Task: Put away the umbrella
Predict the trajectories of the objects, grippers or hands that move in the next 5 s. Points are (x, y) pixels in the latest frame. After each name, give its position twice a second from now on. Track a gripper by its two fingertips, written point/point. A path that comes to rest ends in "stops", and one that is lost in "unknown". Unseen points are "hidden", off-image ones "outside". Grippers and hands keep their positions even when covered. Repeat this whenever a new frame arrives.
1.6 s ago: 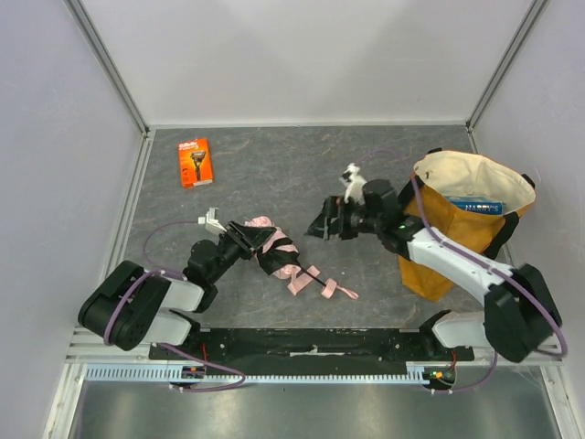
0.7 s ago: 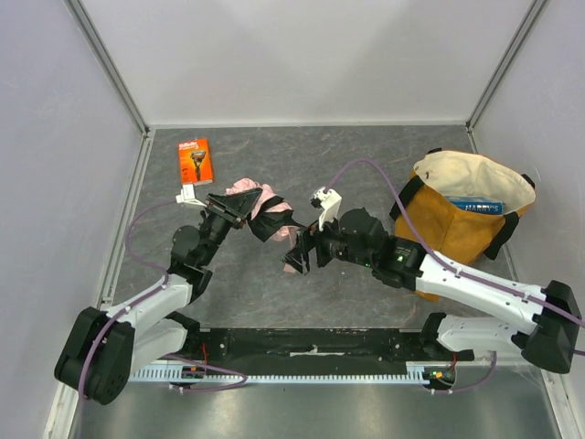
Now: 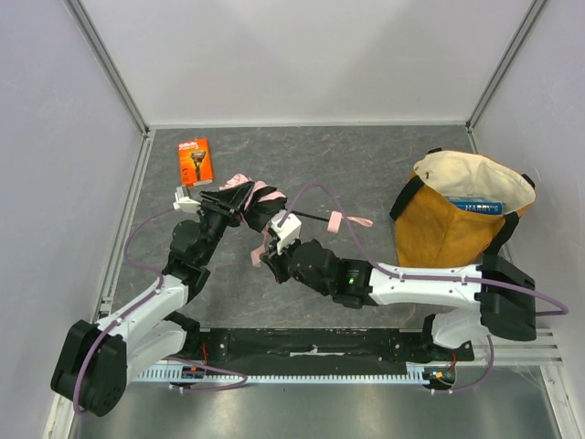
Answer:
pink and black folding umbrella: (268, 207) (267, 203) (265, 195) (263, 172) (268, 176) (272, 177) (275, 178) (279, 178) (284, 179) (291, 187) (291, 218)
robot's left gripper: (253, 188)/(252, 182) (255, 195)/(253, 187) (252, 178)/(247, 171) (251, 147)/(245, 142) (261, 149)/(255, 146) (263, 152)/(257, 150) (267, 156)/(262, 156) (276, 142)/(271, 143) (281, 145)/(277, 147) (289, 157)/(284, 157) (285, 183)/(278, 177)
robot's right gripper: (261, 255)/(261, 255) (269, 250)/(269, 250) (286, 278)/(305, 259) (330, 269)/(352, 268) (293, 230)/(299, 244) (277, 247)/(276, 271) (271, 232)/(268, 258) (279, 241)/(279, 268) (269, 228)/(267, 252) (270, 229)/(270, 229) (289, 203)/(289, 203)

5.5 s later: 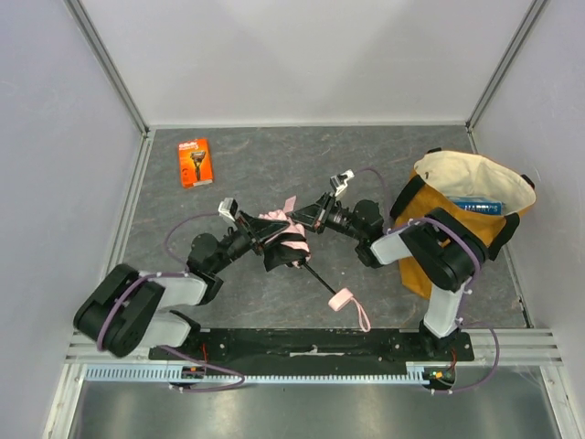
pink and black folding umbrella: (292, 251) (293, 265) (292, 268) (290, 266) (289, 264) (289, 262) (288, 261) (286, 259) (278, 256) (285, 261) (284, 261)
robot's left gripper: (291, 229)/(289, 222) (291, 253)/(294, 246) (284, 253)/(286, 246) (280, 253)/(282, 245) (277, 251)/(279, 244) (278, 249)/(281, 240) (275, 250)/(278, 241) (274, 251)/(277, 242) (269, 246)/(271, 237) (279, 253)/(282, 245) (281, 253)/(284, 244)
robot's right gripper: (286, 214)/(286, 214) (294, 237)/(294, 237) (299, 236)/(299, 236) (304, 228)/(326, 222) (280, 276)/(292, 248) (278, 271)/(291, 244) (329, 275)/(348, 271) (367, 300)/(367, 300) (303, 265)/(303, 265) (311, 270)/(328, 259) (283, 272)/(294, 247)

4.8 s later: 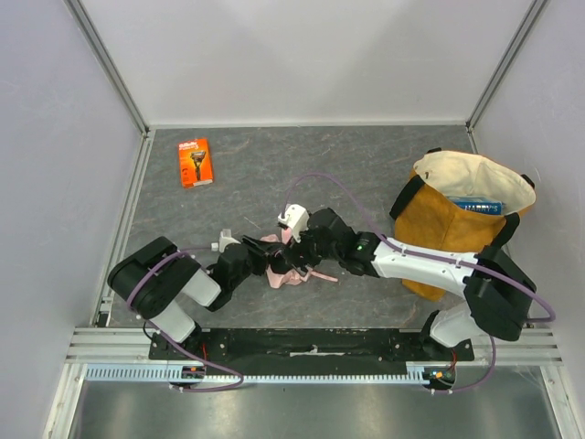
pink and black folding umbrella: (284, 261) (284, 262) (279, 257) (281, 253) (285, 249) (289, 246) (290, 245) (289, 248) (289, 252) stops
robot's left gripper: (280, 253)/(283, 244) (281, 253)/(284, 245) (277, 250)/(280, 241) (275, 250)/(280, 236) (273, 252)/(276, 235) (283, 251)/(288, 236) (280, 248)/(288, 235) (273, 248)/(281, 233) (275, 243)/(284, 230) (282, 237)/(285, 234) (281, 236)/(285, 232)
robot's right gripper: (288, 262)/(302, 240) (281, 273)/(290, 251) (279, 259)/(286, 247) (280, 259)/(287, 247) (287, 251)/(294, 241) (288, 251)/(294, 243) (288, 251)/(293, 245) (288, 255)/(292, 251) (287, 257)/(291, 253) (288, 260)/(291, 257) (287, 247)/(305, 242)

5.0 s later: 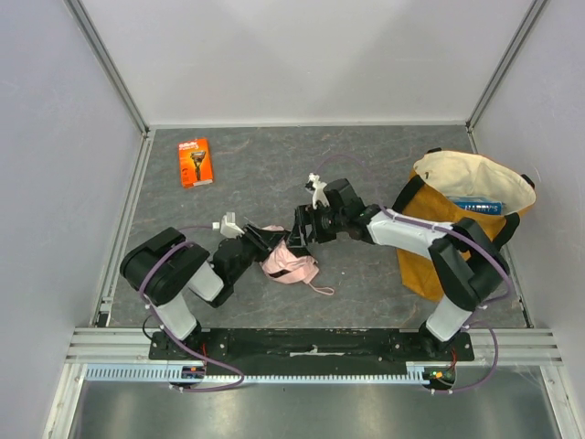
pink and black folding umbrella: (287, 256) (291, 226) (296, 206) (295, 199) (293, 191) (289, 185) (281, 182) (287, 157) (294, 157) stops
robot's left gripper: (281, 236)/(285, 232) (284, 206)/(287, 203) (287, 185)/(289, 181) (285, 178)/(286, 174) (282, 172)/(282, 168) (277, 165)/(273, 160) (268, 166)/(262, 160) (275, 135)/(268, 130) (285, 135)/(280, 131) stops
robot's right gripper: (288, 244)/(307, 240) (306, 235)/(325, 235) (303, 229)/(313, 228) (304, 235)/(314, 234) (287, 232)/(287, 232) (277, 215)/(277, 215) (290, 219)/(303, 211) (314, 251)/(338, 251) (307, 217)/(308, 243) (291, 208)/(289, 233) (277, 218)/(276, 234)

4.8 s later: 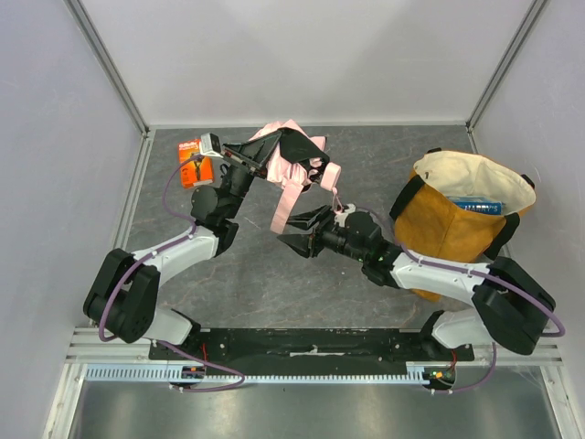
pink and black folding umbrella: (294, 157) (295, 159) (295, 162) (279, 188) (282, 207) (282, 226) (274, 268) (273, 282) (270, 291) stops
robot's left gripper: (285, 135)/(280, 131) (285, 136)/(280, 133) (285, 139)/(280, 135) (273, 173)/(265, 169) (279, 188)/(275, 179) (274, 216)/(276, 204) (259, 270)/(265, 260) (260, 285)/(267, 276) (259, 288)/(267, 280) (249, 293)/(257, 287) (251, 290)/(259, 284)
robot's right gripper: (279, 219)/(279, 235) (275, 219)/(274, 229) (274, 216)/(274, 216) (302, 143)/(302, 143) (290, 150)/(290, 150) (269, 214)/(269, 214) (269, 263)/(269, 263) (270, 275)/(270, 275) (268, 283)/(268, 283) (261, 288)/(261, 288) (260, 281)/(260, 281)

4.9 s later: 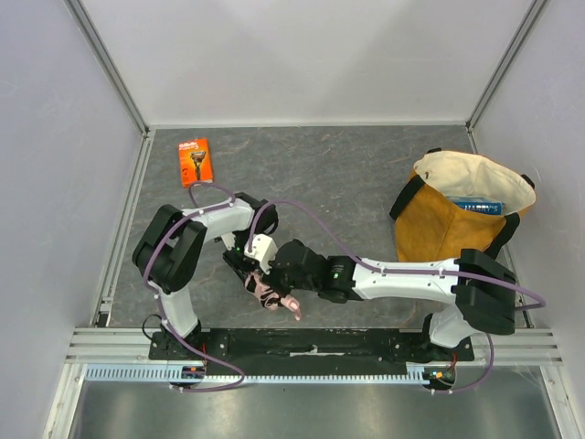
pink and black folding umbrella: (268, 291) (266, 293) (277, 285) (281, 249) (280, 238) (278, 236) (274, 237) (269, 241) (265, 246) (266, 252) (267, 256)
robot's left gripper: (251, 290)/(259, 284) (251, 291)/(259, 286) (263, 272)/(271, 264) (278, 215)/(284, 209) (286, 211)/(289, 211) (287, 206)/(287, 208) (275, 201)/(276, 202) (276, 209)/(279, 209) (265, 222)/(269, 216) (265, 226)/(270, 220) (267, 229)/(271, 223)
robot's right gripper: (260, 280)/(260, 280) (222, 298)/(222, 298) (269, 244)/(270, 244) (293, 225)/(317, 209) (291, 244)/(301, 235) (274, 248)/(280, 237) (259, 238)/(262, 234) (266, 243)/(270, 238) (261, 250)/(276, 236) (259, 260)/(276, 238) (260, 264)/(278, 242)

